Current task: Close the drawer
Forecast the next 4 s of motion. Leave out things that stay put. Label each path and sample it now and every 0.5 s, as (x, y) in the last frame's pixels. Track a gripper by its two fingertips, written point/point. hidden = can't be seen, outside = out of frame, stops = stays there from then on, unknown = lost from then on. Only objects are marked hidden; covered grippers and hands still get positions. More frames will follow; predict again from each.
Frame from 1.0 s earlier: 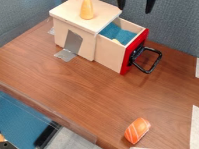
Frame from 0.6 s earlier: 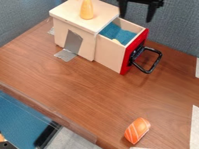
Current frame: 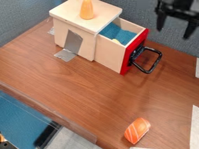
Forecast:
wooden drawer with red front: (121, 46) (121, 46) (121, 46) (121, 46) (116, 43) (105, 38) (95, 33) (91, 30) (91, 30)
black robot gripper: (159, 30)/(185, 39) (154, 48)/(176, 61) (150, 55)/(167, 69) (147, 61)/(158, 72) (147, 61)/(152, 65) (137, 56)/(140, 58) (122, 54)/(126, 56) (115, 51)/(119, 53) (124, 46)/(132, 48)

